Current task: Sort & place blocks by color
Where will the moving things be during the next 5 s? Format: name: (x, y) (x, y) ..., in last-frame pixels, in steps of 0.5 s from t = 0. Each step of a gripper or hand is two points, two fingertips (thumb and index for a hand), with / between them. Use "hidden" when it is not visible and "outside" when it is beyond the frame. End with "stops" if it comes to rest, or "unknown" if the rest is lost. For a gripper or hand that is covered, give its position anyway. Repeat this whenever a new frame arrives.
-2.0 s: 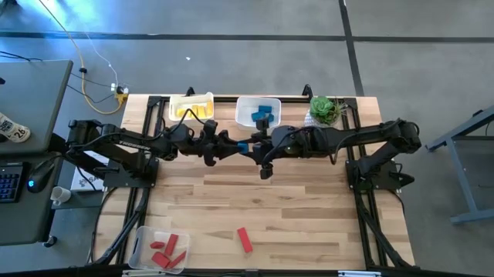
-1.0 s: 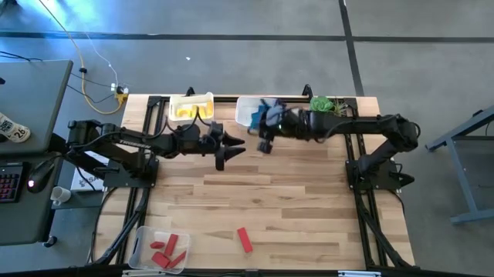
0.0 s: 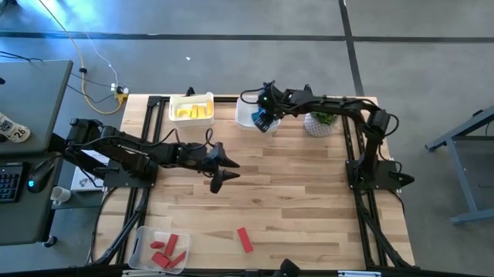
robot's left gripper: (240, 167)/(240, 175) (232, 160)/(234, 168) (214, 149)/(219, 156) (208, 146)/(214, 153) (205, 142)/(211, 148) (205, 143)/(211, 148) (205, 147)/(210, 153) stops
robot's right gripper: (261, 118)/(265, 114) (261, 123)/(267, 118) (249, 149)/(254, 142) (237, 178)/(240, 169) (232, 183)/(235, 172) (233, 202)/(235, 191) (221, 217)/(224, 207) (240, 221)/(246, 213) (242, 235)/(247, 226) (233, 234)/(240, 227) (237, 241)/(244, 234)

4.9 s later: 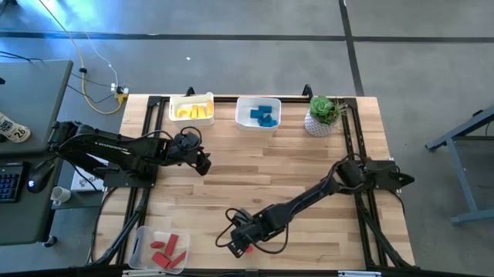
long red block: (245, 240) (245, 240) (244, 240) (252, 233) hidden hidden hidden hidden (226, 168) stops
robot's left gripper: (204, 149)/(210, 154) (204, 149)/(209, 154) (203, 149)/(209, 155) (203, 149)/(208, 155) (203, 148)/(208, 154) (203, 148)/(208, 155) (205, 159)/(209, 166) (214, 168)/(215, 176) (225, 174)/(223, 183) (229, 171)/(227, 180) (230, 168)/(228, 178)
robot's right gripper: (237, 242)/(244, 236) (241, 237)/(248, 231) (240, 240)/(248, 234) (249, 229)/(257, 223) (251, 228)/(259, 222) (256, 228)/(260, 224) (247, 217)/(250, 214) (232, 188)/(234, 185) (226, 171)/(227, 167) stops

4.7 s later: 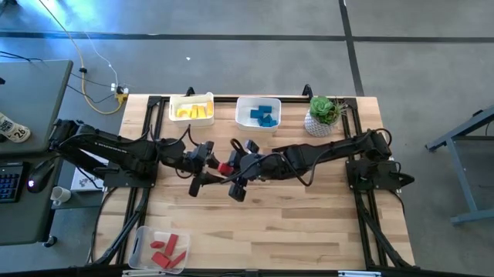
long red block: (225, 169) (225, 168) (224, 166) (221, 166) (221, 166) (216, 181) (197, 212) (171, 229) (168, 239) (177, 248) (178, 249)
robot's left gripper: (229, 171)/(227, 180) (230, 169)/(227, 180) (231, 167)/(228, 179) (231, 163)/(229, 176) (230, 168)/(229, 174) (226, 180)/(225, 185) (203, 215)/(201, 220) (173, 232)/(172, 237) (164, 237)/(163, 244) (174, 235)/(171, 244) (206, 217)/(199, 227)
robot's right gripper: (223, 172)/(225, 168) (223, 170)/(225, 165) (221, 169)/(223, 164) (218, 168)/(220, 164) (218, 170)/(220, 164) (217, 173)/(221, 161) (218, 178)/(222, 166) (219, 177)/(223, 165) (218, 172)/(223, 160) (220, 172)/(223, 160) (233, 172)/(235, 159)

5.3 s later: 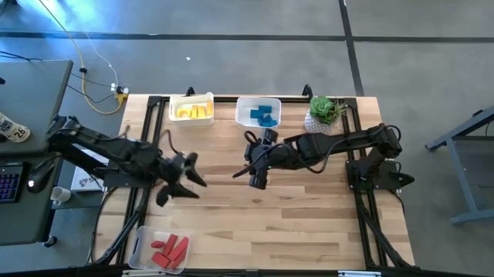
robot's left gripper: (207, 189)/(201, 199) (196, 173)/(191, 184) (196, 176)/(191, 186) (197, 176)/(193, 186) (198, 173)/(195, 184) (200, 162)/(198, 173) (196, 161)/(194, 172) stops
robot's right gripper: (244, 164)/(248, 152) (254, 167)/(258, 156) (271, 165)/(274, 155) (288, 162)/(291, 153) (301, 164)/(301, 154) (310, 171)/(307, 162) stops

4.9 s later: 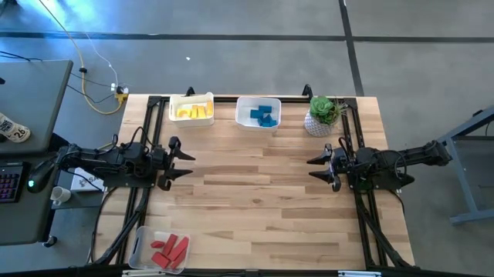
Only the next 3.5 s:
human hand: outside outside outside outside (4, 241)/(9, 232) (19, 185)/(34, 175) (21, 183)/(36, 170) (22, 182)/(37, 167)

